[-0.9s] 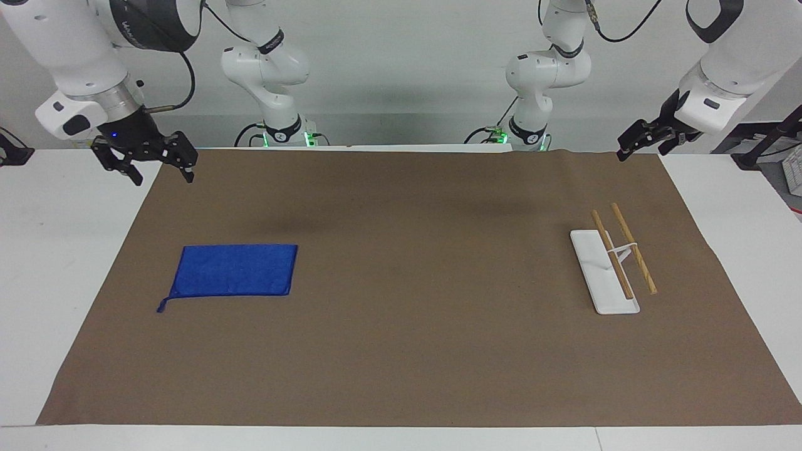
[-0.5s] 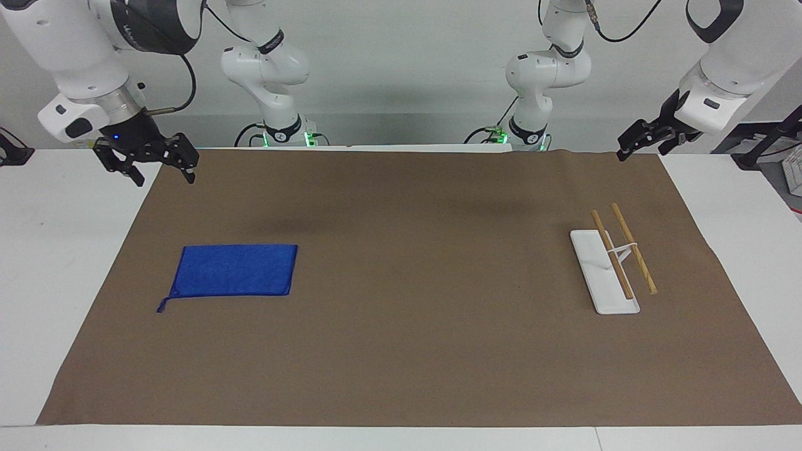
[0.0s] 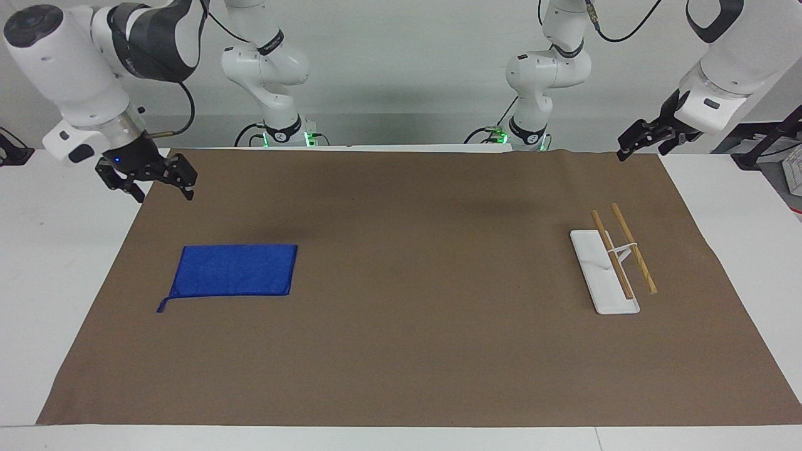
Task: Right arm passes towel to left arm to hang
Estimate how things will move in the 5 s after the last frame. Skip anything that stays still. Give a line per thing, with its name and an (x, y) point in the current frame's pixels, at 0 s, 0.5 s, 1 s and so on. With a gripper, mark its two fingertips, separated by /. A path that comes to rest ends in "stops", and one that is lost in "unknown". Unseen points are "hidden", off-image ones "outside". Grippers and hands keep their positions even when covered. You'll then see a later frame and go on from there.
blue towel: (234, 271) (234, 271) (234, 271) (233, 271) (241, 267) (299, 241) (395, 219) (481, 201) (503, 189) stops
robot's left gripper: (623, 156)/(661, 151) (623, 156)/(661, 151) (623, 156)/(661, 151) (623, 156)/(661, 151) (623, 156)/(661, 151) (622, 155)/(660, 150) (603, 182)/(621, 162) (548, 208)/(540, 177) (540, 209)/(525, 179) (530, 207)/(522, 194) (526, 201)/(525, 201)
robot's right gripper: (152, 221)/(196, 218) (185, 268)/(223, 264) (198, 274)/(233, 269) (206, 274)/(226, 270) (222, 268)/(224, 268) (277, 232)/(279, 232) (393, 202)/(394, 203) (479, 184)/(480, 185) (497, 175)/(498, 176) stops

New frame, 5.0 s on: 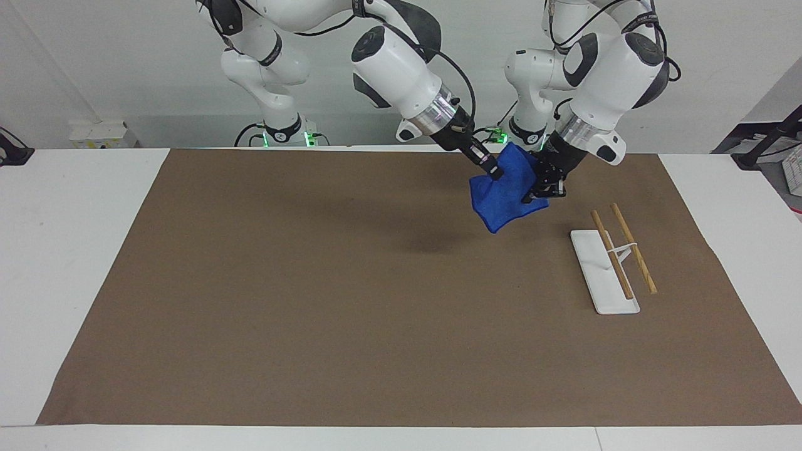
blue towel: (508, 190) (519, 201) (560, 218) (594, 233) (610, 230) (625, 234) (643, 244) (638, 247) (631, 250) (620, 254) (614, 257)
robot's left gripper: (526, 201)/(525, 201) (527, 202)/(526, 202) (555, 210)/(555, 210) (605, 217)/(605, 216) (624, 219)/(624, 219) (651, 227)/(650, 227) (678, 236)/(677, 236) (676, 238)/(675, 237) (665, 239)/(664, 237) (686, 238)/(683, 225) (705, 207)/(712, 186)
robot's right gripper: (497, 175)/(498, 176) (484, 170)/(500, 180) (399, 202)/(433, 207) (259, 217)/(299, 217) (163, 195)/(209, 194) (162, 195)/(207, 195) (176, 192)/(221, 192) stops

